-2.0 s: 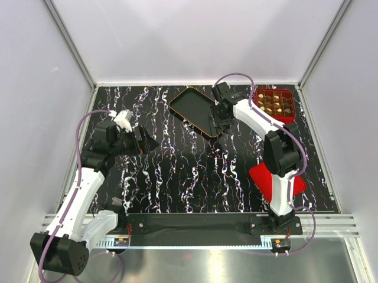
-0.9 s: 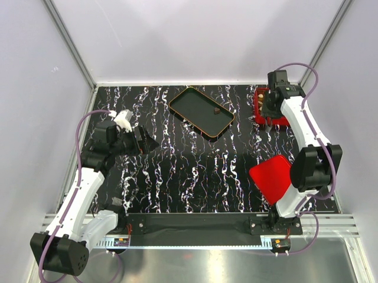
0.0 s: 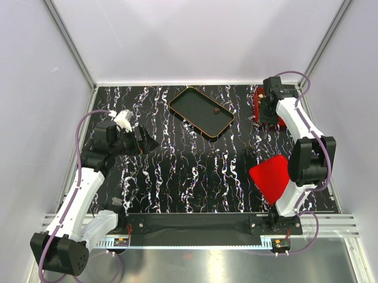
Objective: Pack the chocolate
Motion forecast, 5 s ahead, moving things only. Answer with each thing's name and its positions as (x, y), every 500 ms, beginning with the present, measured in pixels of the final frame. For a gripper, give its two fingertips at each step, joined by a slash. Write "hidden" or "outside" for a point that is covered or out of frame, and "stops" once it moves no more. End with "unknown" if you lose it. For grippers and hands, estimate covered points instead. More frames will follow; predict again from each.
metal tongs: (265, 121) (265, 117) (243, 115) (225, 121) (222, 122) (220, 119) (219, 120) (220, 119) (221, 118) (241, 116) (272, 119)
robot's right gripper: (262, 125)/(268, 125) (261, 119)/(269, 121) (239, 117)/(246, 117) (220, 125)/(228, 124) (218, 123)/(226, 123) (216, 120)/(223, 120) (214, 121)/(221, 120) (215, 121)/(220, 120) (216, 119)/(221, 119) (240, 112)/(245, 112) (268, 119)/(273, 120)

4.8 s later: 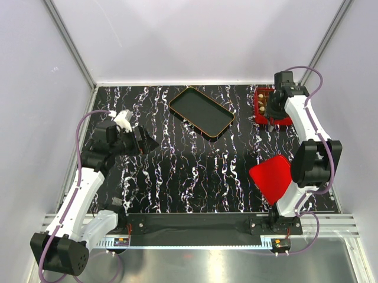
metal tongs: (271, 118) (274, 120) (276, 121) (276, 121) (277, 120) (273, 116) (242, 116) (184, 132) (165, 146) (163, 161) (167, 162)
robot's left gripper: (142, 146)/(158, 144) (142, 146)/(158, 144) (142, 146)/(158, 144) (141, 146)/(158, 144) (141, 146)/(158, 144) (141, 146)/(158, 144) (138, 146)/(155, 143) (114, 138)/(134, 132) (108, 142)/(128, 133) (109, 142)/(129, 132) (112, 142)/(131, 132)
robot's right gripper: (267, 118)/(272, 119) (272, 121)/(277, 123) (274, 121)/(279, 123) (273, 122)/(278, 124) (272, 121)/(279, 123) (272, 118)/(280, 120) (226, 113)/(233, 114) (162, 133)/(169, 132) (161, 138)/(168, 137) (163, 157)/(171, 156) (162, 158)/(172, 158)

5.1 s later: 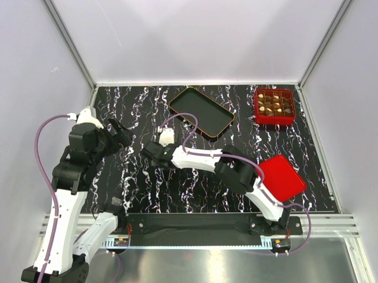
red box lid: (278, 180) (278, 180) (278, 180) (278, 180) (278, 180) (265, 153) (249, 119) (234, 90) (229, 78) (228, 82) (224, 87)
robot's left gripper: (112, 142)/(132, 132) (115, 141)/(134, 133) (131, 146)/(149, 142) (137, 148)/(154, 145) (138, 150)/(155, 147) (137, 150)/(154, 147) (144, 134)/(159, 130) (172, 105)/(178, 99) (214, 87)/(214, 85) (224, 86)/(217, 82) (211, 89)/(209, 85)
robot's right gripper: (159, 159)/(174, 159) (164, 154)/(183, 152) (238, 139)/(248, 145) (264, 155)/(270, 161) (264, 159)/(269, 165) (264, 161)/(266, 163) (254, 124)/(254, 124) (233, 81)/(233, 81) (240, 75)/(240, 75) (238, 77)/(238, 77) (241, 75)/(241, 76)

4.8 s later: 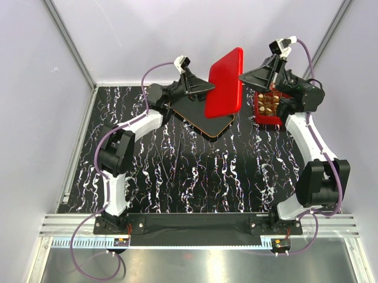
red box lid: (224, 84) (222, 92) (228, 93) (253, 79) (265, 91) (271, 93) (281, 90) (281, 95) (282, 95) (281, 94) (279, 97)
robot's left gripper: (218, 90)/(215, 86) (209, 88)/(208, 87) (205, 101)/(202, 93) (189, 101)/(191, 94) (197, 96)/(206, 93) (210, 108)/(220, 104) (216, 109)/(226, 105) (212, 118)/(222, 114) stops
robot's right gripper: (237, 78)/(237, 78) (237, 86)/(237, 88) (238, 89)/(238, 90) (268, 71)/(268, 72) (283, 85)/(283, 86) (284, 86)/(283, 87) (298, 86)/(297, 87) (290, 97)/(289, 98) (291, 96)/(291, 97) (290, 94)/(290, 95) (286, 102)/(285, 104)

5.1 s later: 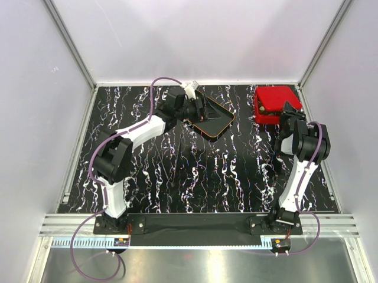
red box lid: (278, 98) (278, 98) (276, 100) (276, 100) (276, 100) (276, 100) (276, 100) (276, 100) (276, 100) (273, 102) (269, 105)
red chocolate box with compartments: (275, 106) (275, 106) (275, 106) (275, 106) (275, 106) (275, 106) (275, 106) (275, 106) (274, 106) (272, 108) (268, 111)
robot's left gripper: (210, 119)/(220, 116) (209, 120)/(219, 117) (208, 119)/(218, 115) (207, 118)/(218, 115) (206, 120)/(217, 116) (204, 122)/(216, 119) (203, 125)/(215, 122) (203, 125)/(215, 122) stops
robot's right gripper: (287, 102)/(286, 106) (287, 104)/(286, 108) (281, 111)/(280, 115) (277, 112)/(277, 117) (282, 90)/(285, 93) (282, 84)/(287, 88) (285, 77)/(294, 81) (283, 87)/(293, 90) (282, 87)/(291, 89) (281, 90)/(290, 92) (279, 97)/(287, 99)

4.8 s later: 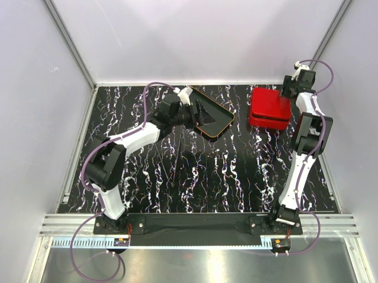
red box lid: (270, 104) (267, 106) (265, 107) (264, 108) (262, 108) (261, 109) stops
red chocolate box with compartments: (269, 110) (266, 112) (263, 114) (262, 114) (261, 114) (259, 116) stops
robot's left gripper: (204, 123)/(215, 120) (205, 116)/(217, 113) (216, 106)/(227, 105) (232, 108)/(242, 107) (231, 112)/(241, 110) (233, 112)/(243, 109) (235, 111)/(245, 108) stops
robot's right gripper: (280, 93)/(289, 94) (278, 101)/(286, 103) (282, 94)/(291, 98) (281, 96)/(288, 100) (279, 97)/(283, 99) (278, 100)/(283, 102) (283, 100)/(286, 102) (281, 101)/(284, 104) (278, 103)/(281, 106) stops

